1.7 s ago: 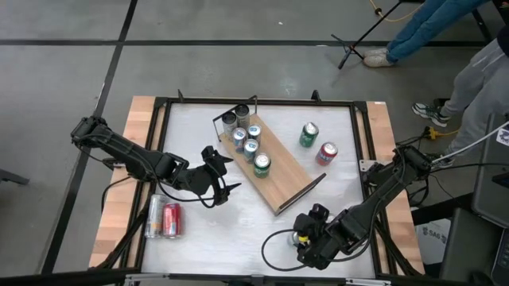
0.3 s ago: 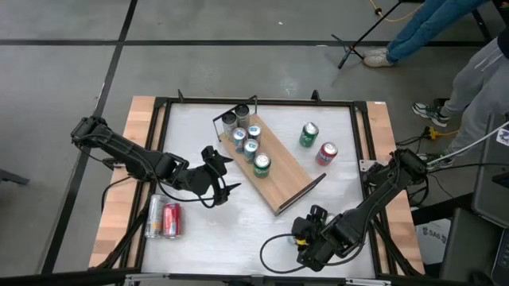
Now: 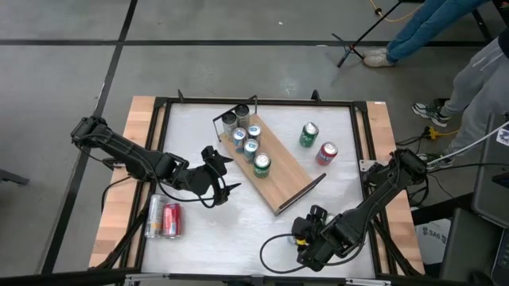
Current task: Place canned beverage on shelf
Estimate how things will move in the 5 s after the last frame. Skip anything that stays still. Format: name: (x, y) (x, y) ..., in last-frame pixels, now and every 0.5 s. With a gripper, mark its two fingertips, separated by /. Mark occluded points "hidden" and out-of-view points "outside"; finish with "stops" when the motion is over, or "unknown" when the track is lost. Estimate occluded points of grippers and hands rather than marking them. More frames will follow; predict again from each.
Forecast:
slim blue and silver can: (296, 239) (296, 239) (296, 239) (296, 239) (297, 240) (300, 241) (302, 241) (285, 227) (267, 213) (257, 207) (255, 207)
robot's left gripper: (234, 161)/(241, 183) (234, 161)/(241, 183) (234, 161)/(241, 183) (234, 161)/(241, 183) (233, 161)/(240, 183) (233, 161)/(240, 183) (233, 161)/(240, 183) (234, 164)/(240, 186) (234, 173)/(237, 196) (230, 186)/(231, 211) (232, 198)/(233, 222)
robot's right gripper: (295, 242)/(300, 227) (295, 245)/(301, 226) (294, 243)/(299, 224) (292, 243)/(297, 224) (292, 242)/(298, 224) (294, 239)/(297, 226) (297, 240)/(298, 226) (288, 243)/(283, 227) (273, 218)/(263, 207) (261, 210)/(250, 201) (259, 212)/(249, 204)

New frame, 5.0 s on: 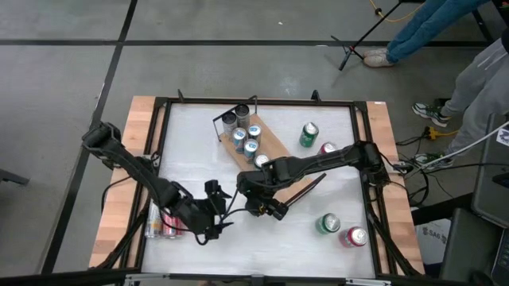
robot's left gripper: (232, 198)/(233, 222) (242, 202)/(244, 224) (245, 201)/(247, 222) (238, 205)/(239, 227) (237, 207)/(238, 228) (237, 206)/(238, 228) (237, 206)/(239, 228) (238, 203)/(241, 224) (238, 203)/(241, 224) (242, 199)/(245, 221) (241, 207)/(243, 229)
robot's right gripper: (259, 212)/(249, 204) (260, 212)/(249, 203) (256, 213)/(246, 203) (252, 212)/(243, 200) (252, 212)/(243, 201) (252, 212)/(243, 201) (252, 212)/(243, 201) (253, 213)/(242, 200) (254, 212)/(241, 193) (256, 207)/(243, 189) (254, 200)/(244, 180)

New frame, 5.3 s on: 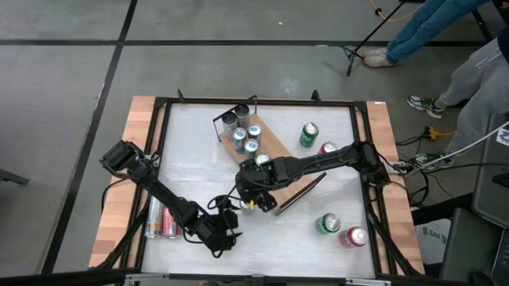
slim blue and silver can: (247, 205) (247, 205) (247, 205) (247, 205) (247, 205) (247, 205) (248, 205) (248, 204) (258, 194) (280, 171) (288, 143)
robot's left gripper: (241, 210)/(242, 232) (240, 211)/(242, 233) (240, 211)/(241, 233) (240, 211)/(241, 233) (240, 211)/(241, 233) (240, 211)/(241, 233) (240, 211)/(241, 233) (240, 211)/(241, 233) (239, 213)/(239, 236) (242, 205)/(244, 227) (241, 191)/(243, 212)
robot's right gripper: (254, 197)/(244, 178) (257, 196)/(249, 176) (255, 212)/(250, 190) (249, 213)/(246, 190) (248, 213)/(246, 191) (249, 210)/(247, 188) (248, 208)/(246, 193) (248, 210)/(246, 197) (257, 199)/(255, 186) (283, 174)/(281, 161) (293, 141)/(292, 129)

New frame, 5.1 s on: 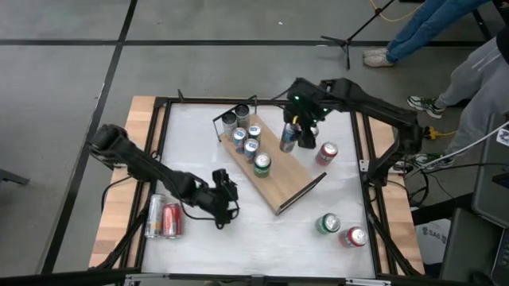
slim blue and silver can: (289, 137) (279, 139) (272, 141) (269, 145) stops
robot's left gripper: (237, 186)/(240, 208) (227, 162)/(227, 184) (224, 160)/(224, 180) stops
robot's right gripper: (291, 139)/(290, 128) (278, 139)/(278, 128) (274, 143)/(273, 133) (271, 149)/(270, 138) (270, 148)/(269, 137) (269, 147)/(268, 136) (267, 148)/(266, 135) (267, 149)/(266, 133) (276, 145)/(275, 128) (298, 124)/(307, 112) (304, 126)/(317, 119)

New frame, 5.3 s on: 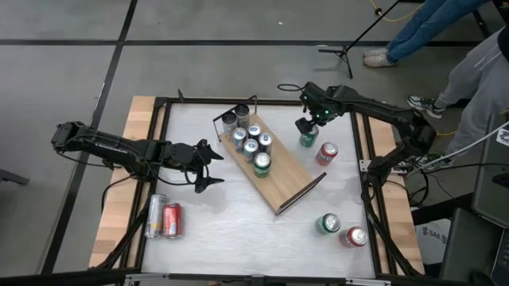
robot's right gripper: (304, 129)/(317, 122) (303, 132)/(315, 126) (303, 133)/(316, 127) (303, 133)/(316, 127) (302, 137)/(313, 129) (303, 139)/(310, 128) (304, 139)/(310, 127) (303, 140)/(308, 129) (301, 139)/(303, 125) (299, 133)/(303, 120) (302, 133)/(312, 123)

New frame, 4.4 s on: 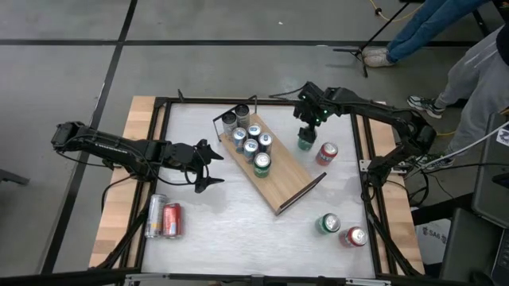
robot's right gripper: (298, 135)/(302, 122) (302, 132)/(312, 122) (302, 133)/(315, 123) (304, 136)/(316, 128) (301, 136)/(314, 128) (300, 138)/(312, 129) (301, 141)/(310, 130) (304, 149)/(301, 134) stops

